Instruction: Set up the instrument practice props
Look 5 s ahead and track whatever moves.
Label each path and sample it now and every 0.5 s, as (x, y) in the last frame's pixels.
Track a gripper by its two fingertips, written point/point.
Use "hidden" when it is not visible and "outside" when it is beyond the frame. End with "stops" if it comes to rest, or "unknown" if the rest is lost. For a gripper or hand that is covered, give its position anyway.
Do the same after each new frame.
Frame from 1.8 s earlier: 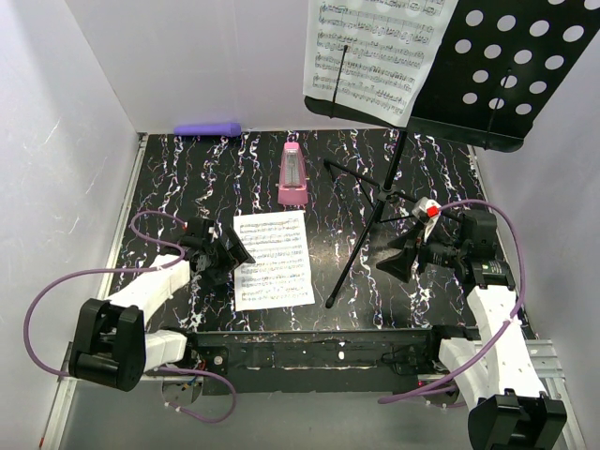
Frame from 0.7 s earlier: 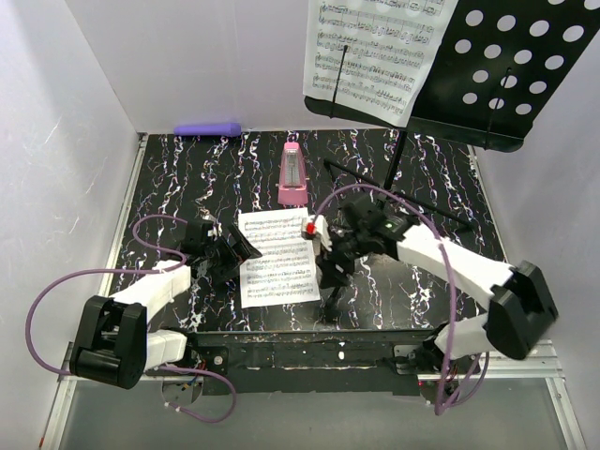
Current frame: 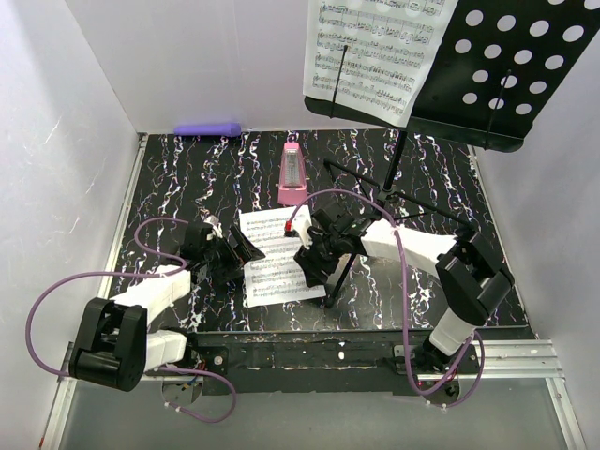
robot's left gripper: (242, 273)/(263, 256) (245, 275)/(265, 259) (247, 278)/(266, 262) (247, 279)/(267, 263) (251, 281)/(269, 265) (252, 283)/(269, 267) (252, 283)/(269, 268) (249, 284)/(267, 268) (259, 281)/(270, 270) (263, 269)/(268, 264) (262, 270)/(263, 269)

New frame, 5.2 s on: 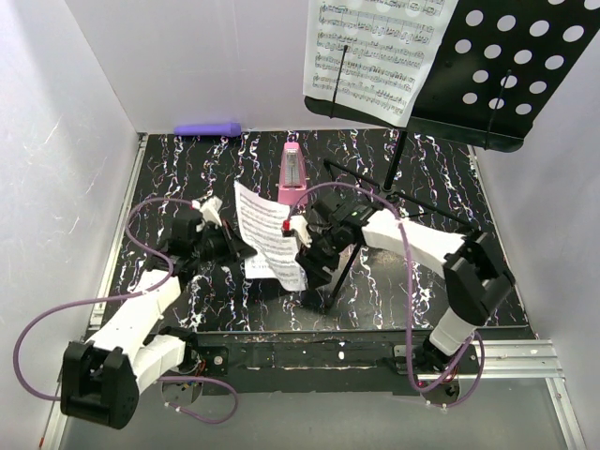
white sheet music page: (274, 238) (249, 240) (267, 255) (288, 273) (310, 278) (314, 286) (332, 271) (346, 272) (350, 269) (345, 272) (331, 263)
robot's left gripper: (255, 251)/(256, 251) (252, 243)/(253, 243) (263, 274)/(263, 275) (277, 298)/(277, 300) (281, 305)/(281, 307) (279, 307)/(279, 309) (279, 289)/(283, 309) (280, 258)/(293, 299) (323, 238)/(331, 278) (332, 260)/(333, 262) (301, 264)/(301, 265)
robot's right gripper: (310, 288)/(314, 271) (351, 276)/(345, 250) (371, 289)/(365, 254) (362, 270)/(357, 238) (357, 250)/(352, 219) (353, 277)/(348, 257) (362, 263)/(362, 263) (382, 276)/(382, 276) (382, 267)/(382, 267) (381, 268)/(381, 268) (374, 277)/(370, 250)

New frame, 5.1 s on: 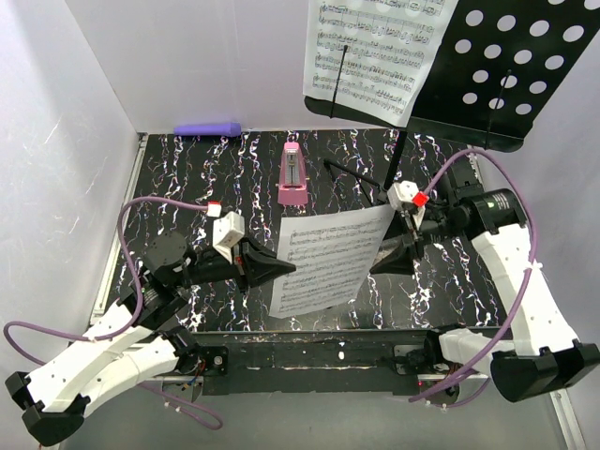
white sheet music page: (327, 260) (333, 248) (352, 233) (382, 210) (467, 153) (528, 123) (568, 94) (575, 89) (574, 91) (580, 95) (581, 106)
robot's left gripper: (296, 263)/(297, 264) (294, 251)/(295, 252) (296, 248)/(297, 249) (286, 233)/(298, 260) (294, 186)/(314, 219) (352, 156)/(369, 184) (406, 136)/(426, 165) (435, 130)/(454, 155) (444, 122)/(463, 148) (455, 124)/(474, 149) (467, 118)/(487, 142)
robot's right gripper: (369, 270)/(362, 243) (366, 263)/(359, 244) (363, 256)/(363, 256) (402, 228)/(402, 228) (489, 169)/(489, 169) outside outside outside outside outside outside

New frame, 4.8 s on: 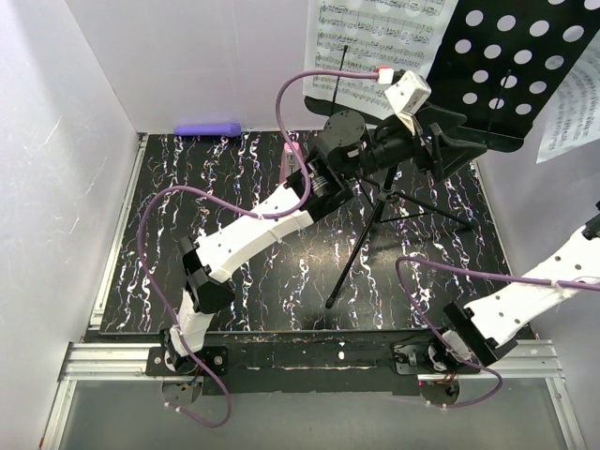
white sheet music page: (589, 99) (566, 120) (520, 109) (478, 93) (547, 98) (576, 88) (573, 83) (569, 82) (569, 87) stops
robot's left gripper: (465, 118)/(485, 144) (467, 118)/(488, 142) (437, 142)/(457, 168) (388, 128)/(412, 162) (390, 139)/(414, 174) (437, 128)/(462, 163) (461, 112)/(486, 138) (478, 105)/(498, 124) (488, 121)/(498, 128) (490, 105)/(500, 112) (495, 118)/(499, 120)
robot's right gripper: outside (589, 114)/(589, 114) (484, 138)/(484, 138) (465, 143)/(465, 143) (582, 110)/(582, 110) outside outside outside outside stops

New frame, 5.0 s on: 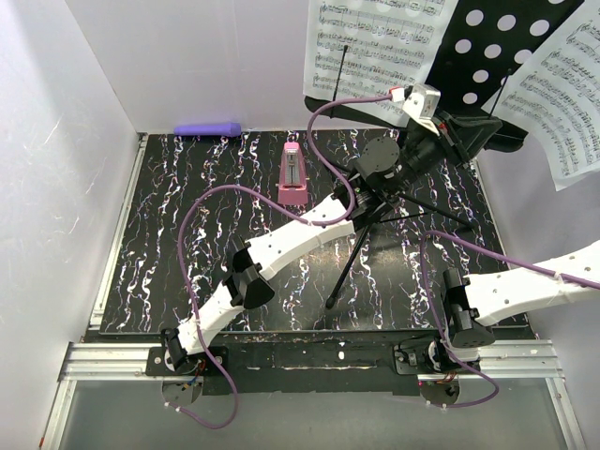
white sheet music page: (569, 88) (569, 90) (562, 88) (544, 78) (540, 70) (533, 67) (523, 66) (521, 66) (520, 66) (521, 63) (518, 60)
robot's right gripper: outside outside outside (597, 93)/(597, 93) outside (586, 72)/(586, 72) (567, 72)/(567, 72) (562, 75)/(570, 71) (575, 85)/(582, 82) (581, 76)/(581, 76) (578, 73)/(578, 73)

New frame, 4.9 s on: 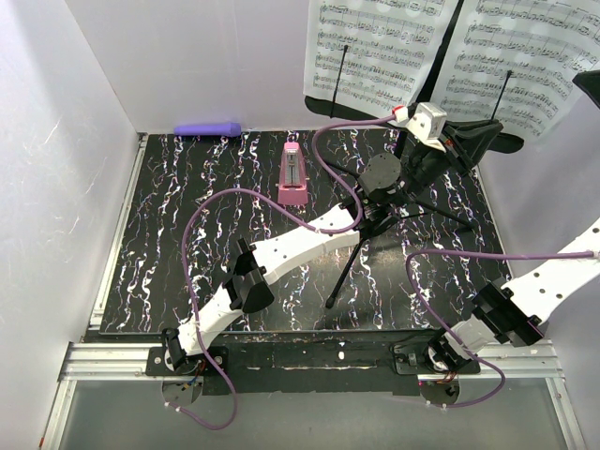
robot's left gripper: (499, 123)/(502, 125) (497, 123)/(505, 129) (491, 127)/(504, 136) (472, 124)/(496, 143) (420, 135)/(452, 169) (327, 181)/(352, 213) (289, 209)/(315, 234) (265, 221)/(296, 238) (259, 229)/(290, 237) (255, 228)/(287, 229) (274, 185)/(306, 185)
robot's right gripper: (578, 72)/(578, 72) (577, 73)/(577, 73) (574, 77)/(584, 74) (574, 86)/outside (558, 118)/(590, 111) (470, 179)/(507, 168) (424, 220)/(445, 205) (389, 262)/(400, 242) (383, 273)/(397, 252) stops

